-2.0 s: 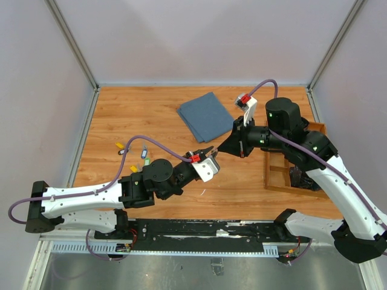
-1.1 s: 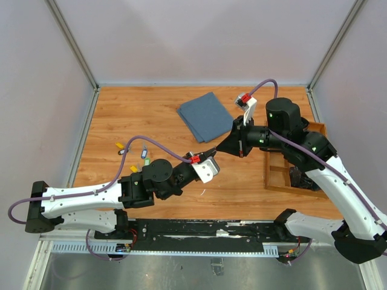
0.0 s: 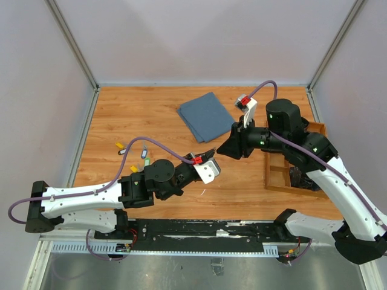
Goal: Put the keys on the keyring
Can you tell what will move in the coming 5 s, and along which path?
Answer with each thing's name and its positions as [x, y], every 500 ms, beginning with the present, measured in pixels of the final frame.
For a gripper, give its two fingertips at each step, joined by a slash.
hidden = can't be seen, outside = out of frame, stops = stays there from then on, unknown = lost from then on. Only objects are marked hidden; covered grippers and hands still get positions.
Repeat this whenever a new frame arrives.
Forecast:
robot's left gripper: [214, 151]/[214, 151] [215, 152]/[215, 152] [215, 152]/[215, 152] [211, 147]/[214, 153] [206, 144]/[211, 152] [207, 147]/[210, 151] [209, 149]/[210, 150] [208, 150]/[209, 151] [209, 152]/[210, 153] stops
robot's right gripper: [217, 150]/[221, 147] [216, 151]/[217, 149] [216, 149]/[216, 149] [214, 149]/[214, 149] [213, 148]/[213, 148] [211, 148]/[211, 148] [211, 148]/[211, 148] [212, 148]/[215, 145] [212, 149]/[214, 146] [211, 152]/[212, 150] [210, 151]/[211, 151]

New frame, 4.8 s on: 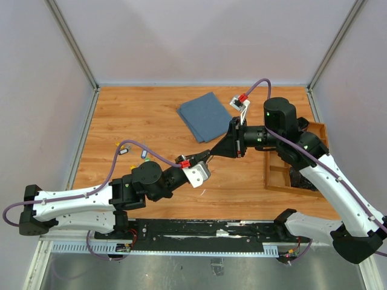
metal wire keyring: [204, 159] [204, 158] [204, 158] [204, 158] [204, 157] [204, 159] [204, 164] [204, 170] [200, 169] [195, 167] [195, 167]
robot's left gripper: [211, 152]/[211, 153] [210, 151]/[211, 153] [209, 149]/[211, 152] [209, 149]/[211, 152] [209, 150]/[210, 150] [208, 150]/[208, 151] [206, 151]/[207, 152] [212, 163]/[212, 164] [206, 169]/[207, 170] stops
robot's right gripper: [210, 152]/[211, 151] [210, 151]/[210, 150] [210, 150]/[210, 149] [210, 149]/[210, 149] [210, 150]/[212, 148] [216, 149]/[220, 144] [219, 146]/[226, 140] [226, 144]/[235, 139] [238, 146]/[246, 139] [233, 151]/[240, 141] [229, 153]/[235, 144]

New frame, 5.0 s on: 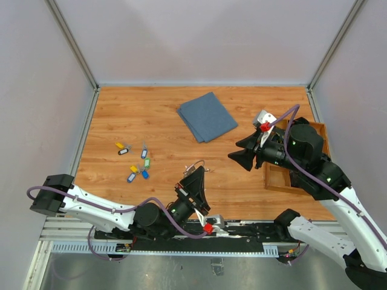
metal wire keyring: [195, 167] [197, 167] [186, 155] [192, 156] [197, 158] [199, 160] [200, 161] [203, 161] [207, 164] [207, 163] [210, 167]
robot's left gripper: [205, 168]/[205, 169] [209, 165]/[210, 166] [195, 146]/[195, 147] [199, 151]/[199, 152] [204, 153]/[204, 154] [207, 154]/[207, 155] [207, 154]/[208, 155] [206, 151]/[210, 156] [204, 150]/[209, 158] [203, 153]/[207, 159] [203, 154]/[206, 160]
robot's right gripper: [229, 153]/[235, 144] [226, 148]/[232, 141] [212, 154]/[217, 151] [221, 140]/[226, 134] [209, 150]/[213, 144] [210, 151]/[212, 146] [207, 154]/[207, 153] [208, 154]/[209, 154] [212, 152]/[212, 152] [214, 151]/[214, 151] [218, 153]/[218, 153]

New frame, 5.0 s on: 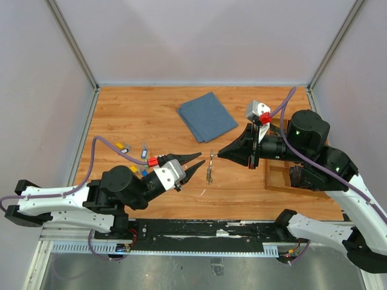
metal wire keyring: [210, 167] [211, 166] [212, 164] [212, 163] [210, 161] [209, 161] [208, 154] stops
robot's left gripper: [203, 154]/[206, 160] [207, 156]/[210, 162] [216, 156]/[221, 167] [213, 151]/[218, 159] [213, 150]/[217, 157] [215, 152]/[218, 157] [218, 155]/[218, 155] stops
robot's right gripper: [218, 153]/[218, 153] [219, 154]/[219, 153] [219, 154]/[219, 153] [219, 154]/[219, 153] [218, 155]/[218, 154] [217, 155]/[217, 154] [217, 155]/[217, 154] [225, 152]/[228, 145] [220, 152]/[221, 151] [223, 155]/[224, 155] [222, 158]/[222, 158]

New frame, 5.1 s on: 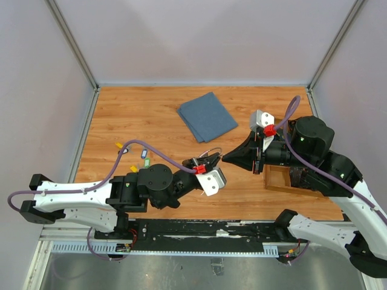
metal wire keyring: [210, 153] [210, 155] [211, 157] [213, 159] [213, 158] [208, 152] [205, 150] [205, 149] [204, 151] [203, 154] [202, 155]
robot's left gripper: [220, 156]/[220, 156] [221, 158]/[221, 158] [220, 158]/[220, 158] [221, 161]/[221, 161] [222, 161]/[222, 161] [216, 152]/[216, 152] [215, 151]/[215, 151] [215, 151]/[215, 151] [214, 150]/[214, 150] stops
robot's right gripper: [222, 158]/[222, 157] [222, 158]/[222, 157] [231, 164]/[233, 153] [229, 163]/[230, 152] [226, 166]/[227, 154] [228, 146]/[232, 138] [219, 149]/[222, 144] [218, 150]/[219, 148] [216, 149]/[216, 149] stops

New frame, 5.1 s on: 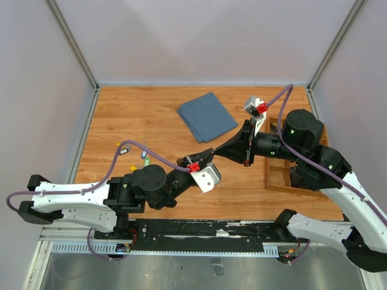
metal wire keyring: [202, 155] [202, 156] [203, 158] [203, 156] [203, 156] [204, 156] [207, 156] [209, 156] stops

